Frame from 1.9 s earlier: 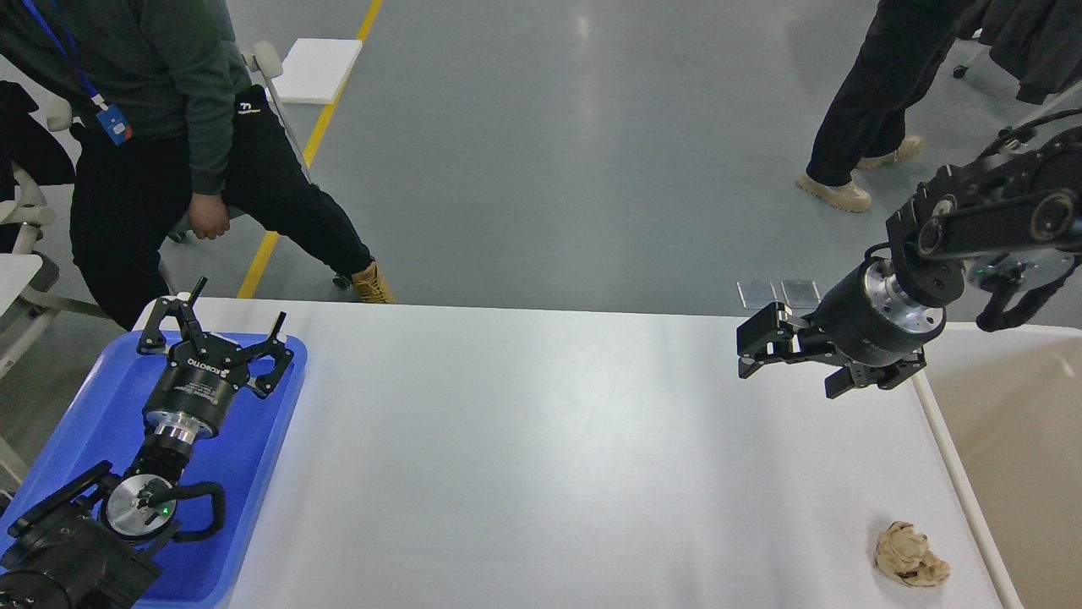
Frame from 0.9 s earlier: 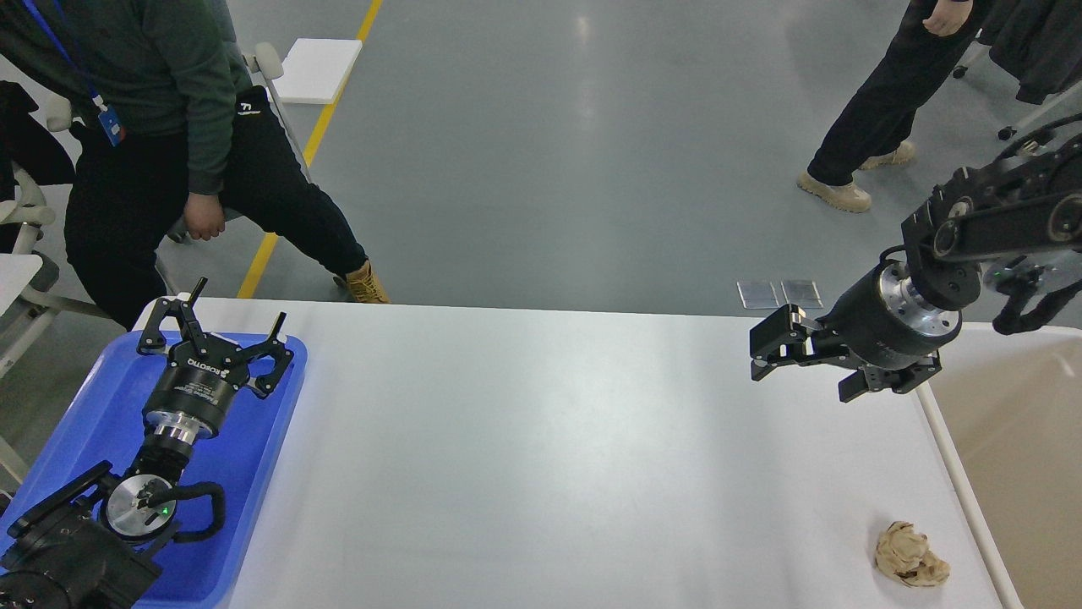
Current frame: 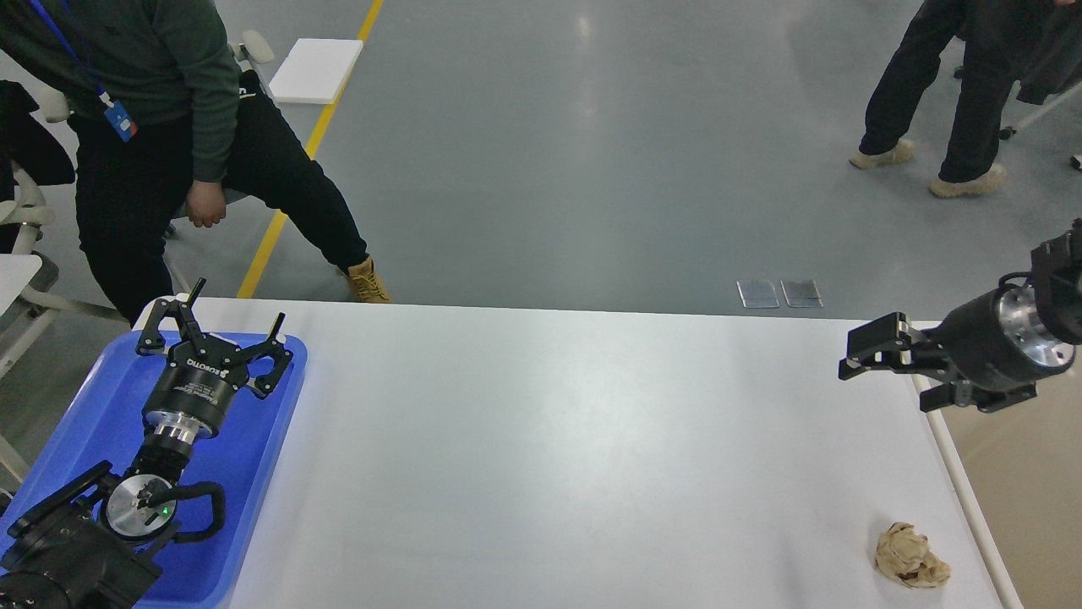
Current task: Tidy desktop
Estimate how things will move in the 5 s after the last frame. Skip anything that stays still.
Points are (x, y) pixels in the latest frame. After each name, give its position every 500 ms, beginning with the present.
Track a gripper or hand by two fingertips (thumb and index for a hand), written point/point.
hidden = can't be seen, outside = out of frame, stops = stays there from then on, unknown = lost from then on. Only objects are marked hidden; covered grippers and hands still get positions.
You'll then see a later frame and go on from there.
crumpled brown paper ball: (910, 555) (910, 555) (910, 555) (910, 555) (910, 555) (907, 552) (901, 541) (916, 510) (923, 469) (946, 387) (969, 333)
person's hand: (225, 213)/(211, 225) (227, 220)/(213, 232) (223, 222)/(211, 233) (228, 217)/(215, 228) (189, 218)/(175, 230) (215, 220)/(201, 232) (236, 221)/(223, 235) (223, 220)/(210, 233) (205, 220)/(192, 232) stops
robot's right gripper: (825, 356)/(897, 383) (897, 416)/(978, 433) (898, 464)/(979, 480) (863, 495)/(937, 509) (875, 521)/(949, 535) (864, 539)/(936, 553) (853, 547)/(853, 547) (863, 519)/(863, 519) (866, 472)/(866, 472) (887, 392)/(887, 392) (902, 332)/(902, 332)

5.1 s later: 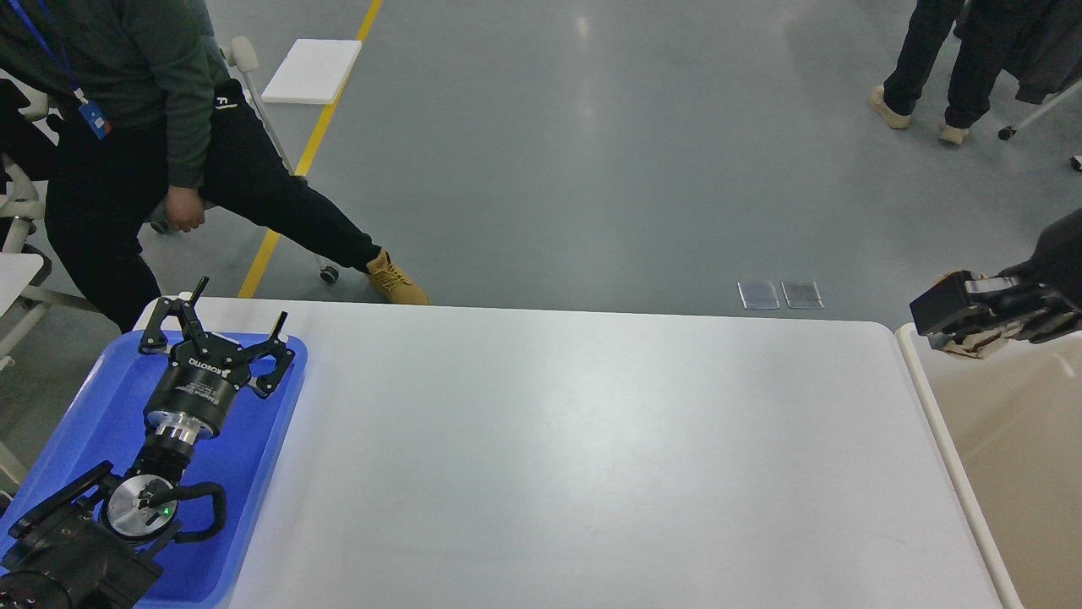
crumpled brown paper ball: (974, 323) (1006, 297) (1054, 338) (1077, 423) (1080, 487) hidden hidden hidden hidden hidden hidden
person's hand: (203, 220)/(189, 232) (231, 223)/(218, 236) (246, 221)/(234, 233) stops
robot's right gripper: (899, 324)/(899, 324) (922, 279)/(922, 279) (1017, 321)/(1017, 321) (1047, 403)/(1047, 403) (1065, 474)/(1070, 477) (1053, 460)/outside (1079, 422)/outside outside (1069, 135)/outside outside/(1058, 94) outside/(1018, 103)

